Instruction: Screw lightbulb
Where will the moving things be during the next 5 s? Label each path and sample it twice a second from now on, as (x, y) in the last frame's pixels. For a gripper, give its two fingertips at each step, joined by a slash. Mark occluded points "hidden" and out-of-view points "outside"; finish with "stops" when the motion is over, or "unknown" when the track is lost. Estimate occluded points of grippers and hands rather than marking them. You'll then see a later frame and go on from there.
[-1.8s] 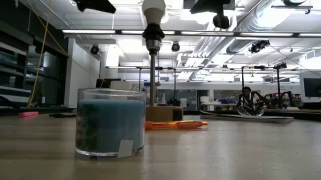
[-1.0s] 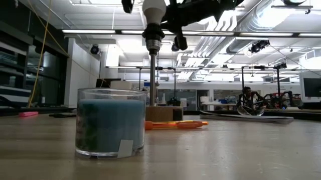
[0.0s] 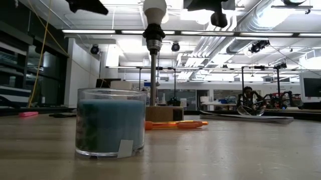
robot's left gripper: (108, 13)/(108, 13) outside outside (139, 13)/(139, 13) (107, 19)/(107, 19) (99, 20)/(99, 20) (99, 20)/(99, 20) (133, 22)/(133, 22) (151, 19)/(151, 19) (154, 15)/(154, 15) (132, 13)/(132, 13)
robot's right gripper: (187, 12)/(187, 12) (163, 21)/(163, 21) (152, 22)/(152, 22) (169, 19)/(169, 19) (195, 18)/(195, 18) (208, 17)/(208, 17) (208, 17)/(208, 17) outside (147, 2)/(147, 2) (148, 6)/(148, 6) (172, 16)/(172, 16)

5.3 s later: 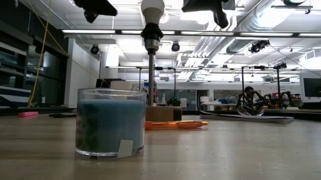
robot's left gripper: (116, 14)/(116, 14) (153, 27)/(153, 27) (147, 24)/(147, 24) (116, 18)/(116, 18) (151, 29)/(151, 29) (153, 24)/(153, 24) (114, 16)/(114, 16) (145, 26)/(145, 26) (157, 19)/(157, 19) (119, 2)/(119, 2) (129, 19)/(129, 19)
robot's right gripper: (183, 12)/(183, 12) outside (160, 9)/(160, 9) (188, 14)/(188, 14) (156, 6)/(156, 6) (158, 15)/(158, 15) (189, 21)/(189, 21) (165, 10)/(165, 10) (158, 9)/(158, 9) (186, 17)/(186, 17) (181, 10)/(181, 10)

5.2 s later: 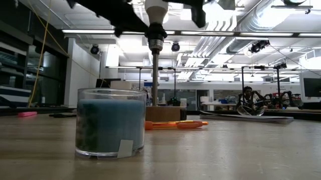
robot's left gripper: (147, 29)/(147, 29) (153, 22)/(153, 22) outside (134, 17)/(134, 17) (157, 24)/(157, 24) outside (136, 17)/(136, 17) (159, 16)/(159, 16) outside (125, 7)/(125, 7) (163, 24)/(163, 24)
robot's right gripper: (163, 1)/(163, 1) (156, 4)/(156, 4) (193, 12)/(193, 12) outside (155, 7)/(155, 7) (194, 15)/(194, 15) (178, 2)/(178, 2) (151, 6)/(151, 6) (184, 20)/(184, 20) (187, 1)/(187, 1) outside

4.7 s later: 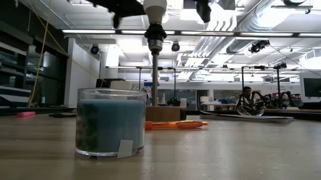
white light bulb: (155, 8) (153, 8) (134, 40) (60, 81) (10, 103) (14, 107) (14, 111) (6, 118) (4, 121) (26, 114) (15, 114)
robot's left gripper: (145, 10)/(145, 10) (161, 19)/(161, 19) outside (93, 4)/(93, 4) outside (117, 24)/(117, 24) (101, 53)/(101, 53) (92, 69)/(92, 69) stops
robot's right gripper: outside (150, 7)/(150, 7) (179, 19)/(179, 19) (214, 32)/(214, 32) (229, 41)/(229, 41) (229, 29)/(229, 29) (241, 9)/(241, 9) (252, 17)/(252, 17) (240, 18)/(240, 18) (248, 33)/(248, 33) (240, 71)/(240, 71)

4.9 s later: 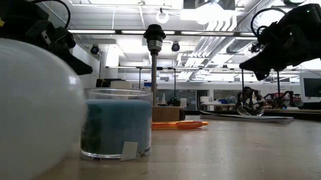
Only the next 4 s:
white light bulb: (18, 111) (5, 126) (8, 123) (9, 115) (8, 120) (5, 126) (18, 110) (8, 111) (5, 126)
robot's left gripper: (92, 71)/(92, 71) (92, 71)/(92, 71) (88, 64)/(88, 64) (80, 41)/(80, 41) stops
robot's right gripper: (239, 66)/(239, 66) (242, 80)/(242, 80) (248, 77)/(248, 77) (252, 47)/(252, 47) (252, 54)/(252, 54) stops

